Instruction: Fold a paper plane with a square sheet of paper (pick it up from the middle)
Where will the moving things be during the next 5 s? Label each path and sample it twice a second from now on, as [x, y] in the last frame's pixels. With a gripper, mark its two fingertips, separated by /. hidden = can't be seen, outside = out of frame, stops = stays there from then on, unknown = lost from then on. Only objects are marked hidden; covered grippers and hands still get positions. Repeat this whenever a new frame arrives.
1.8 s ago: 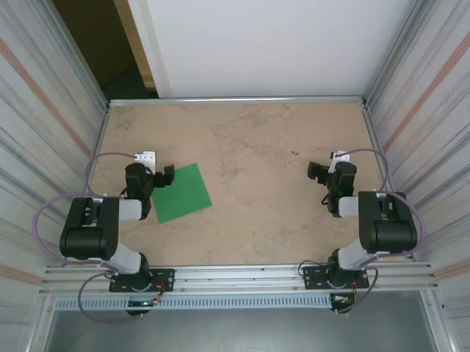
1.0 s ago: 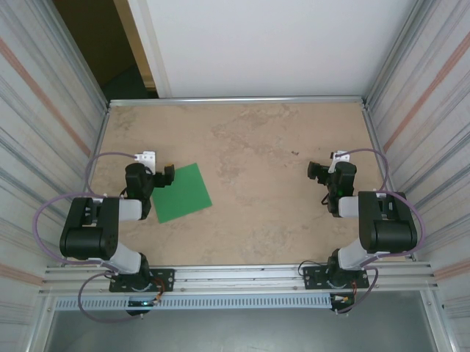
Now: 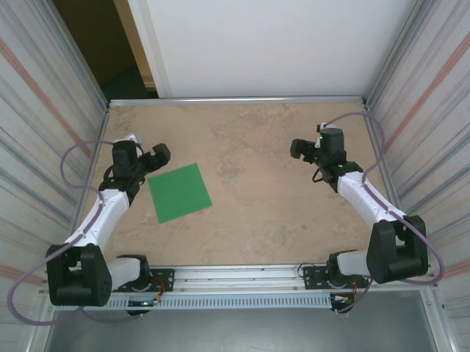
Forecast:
green paper sheet: [179, 192] [200, 193] [220, 194] [238, 195] [245, 199] [245, 199] [242, 197] [238, 194] [234, 194] [239, 194] [242, 164]
robot's left gripper: [143, 160]/[165, 150] [170, 191]/[186, 179] [176, 195]/[190, 186] [234, 197]/[243, 194] [231, 188]/[239, 186] [231, 195]/[240, 192] [229, 195]/[242, 189] [229, 194]/[243, 188] [228, 195]/[241, 190] [231, 192]/[237, 190] [237, 164]/[240, 162]
robot's right gripper: [297, 144]/[322, 149] [269, 158]/[289, 167] [266, 160]/[285, 170] [269, 169]/[285, 178] [261, 190]/[270, 195] [261, 197]/[270, 202] [258, 194]/[267, 199] [250, 192]/[256, 195] [244, 192]/[249, 195] [251, 191]/[258, 195] [271, 159]/[280, 170]

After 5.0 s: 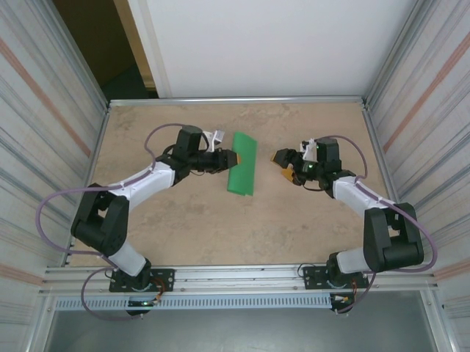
green paper sheet: [242, 164] [244, 161] [247, 159] [248, 159] [254, 162] [253, 171] [245, 184] stops
robot's left gripper: [237, 164]/[241, 162] [241, 156]/[244, 154] [240, 159]/[242, 156] [238, 161]/[242, 158] [205, 164]/[219, 154] [195, 179]/[210, 168] [206, 188]/[217, 178] [226, 193]/[238, 186] [232, 188]/[243, 184] stops
robot's right gripper: [271, 159]/[280, 170] [256, 156]/[262, 165] [255, 158]/[258, 163] [259, 162]/[259, 162] [267, 152]/[267, 152] [239, 170]/[239, 170] [244, 187]/[244, 187] [251, 184]/[251, 184] [252, 188]/[252, 188] [251, 186]/[251, 186] [249, 185]/[251, 186]

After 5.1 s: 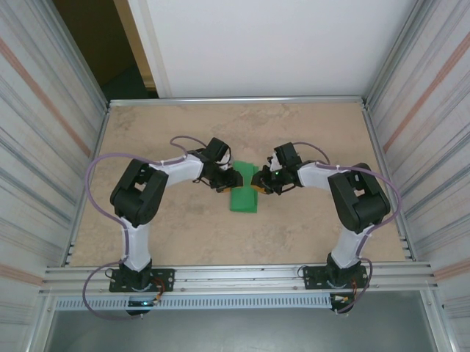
robot's left gripper: [233, 189]/[241, 187] [233, 190]/[242, 188] [232, 192]/[243, 191] [232, 193]/[243, 192] [231, 193]/[244, 192] [231, 194]/[244, 193] [231, 194]/[244, 194] [231, 194]/[244, 194] [231, 194]/[244, 194] [233, 190]/[246, 189] [231, 169]/[241, 167]
robot's right gripper: [251, 185]/[254, 187] [266, 178]/[271, 182] [273, 181]/[278, 186] [275, 180]/[281, 185] [272, 182]/[278, 187] [264, 184]/[269, 187] [254, 186]/[256, 187] [253, 189]/[254, 190] stops

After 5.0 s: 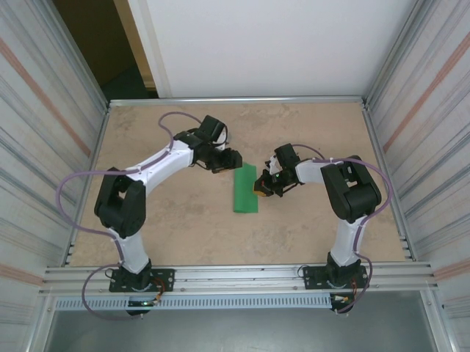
green paper sheet: [245, 188] [245, 188] [245, 188] [244, 187] [244, 187] [240, 185] [231, 182] [232, 186] [241, 193] [245, 196] [245, 195]
robot's left gripper: [230, 169]/[241, 167] [249, 189]/[250, 189] [249, 193]/[250, 193] [240, 194]/[240, 194] [230, 187]/[231, 187] [240, 189]/[241, 189] [224, 179]/[225, 179] [229, 188]/[230, 187] [246, 203]/[247, 203] [238, 197]/[241, 197] [228, 199]/[233, 197]

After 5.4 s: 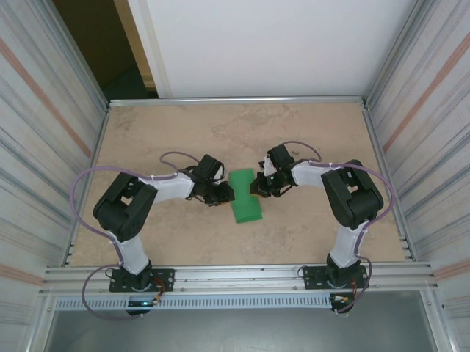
robot's left gripper: [231, 201]/[234, 200] [230, 201]/[233, 200] [229, 200]/[233, 199] [239, 188]/[239, 187] [234, 194]/[235, 194] [226, 184]/[227, 184] [237, 185]/[238, 185] [223, 170]/[224, 170] [233, 179]/[234, 179] [221, 165]/[222, 164] [238, 202]/[239, 202]

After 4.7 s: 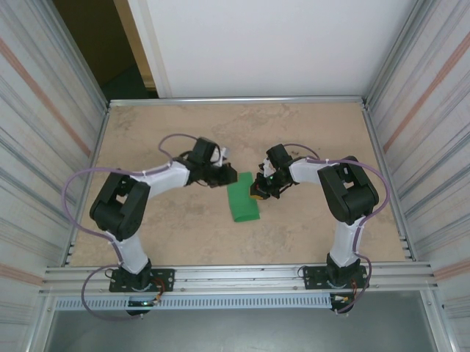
robot's left gripper: [236, 180]/[237, 180] [238, 205]/[239, 205] [236, 208]/[237, 208] [233, 207]/[234, 207] [240, 215]/[241, 215] [236, 221]/[237, 221] [229, 205]/[231, 204] [236, 197]/[239, 195] stops
robot's right gripper: [251, 198]/[251, 198] [251, 198]/[251, 198] [251, 198]/[251, 198] [251, 198]/[251, 198] [251, 198]/[251, 198] [251, 198]/[251, 198] [252, 193]/[256, 195] [262, 193]/[270, 197] [263, 199]/[270, 203] [257, 206]/[264, 210] [257, 213]/[263, 216]

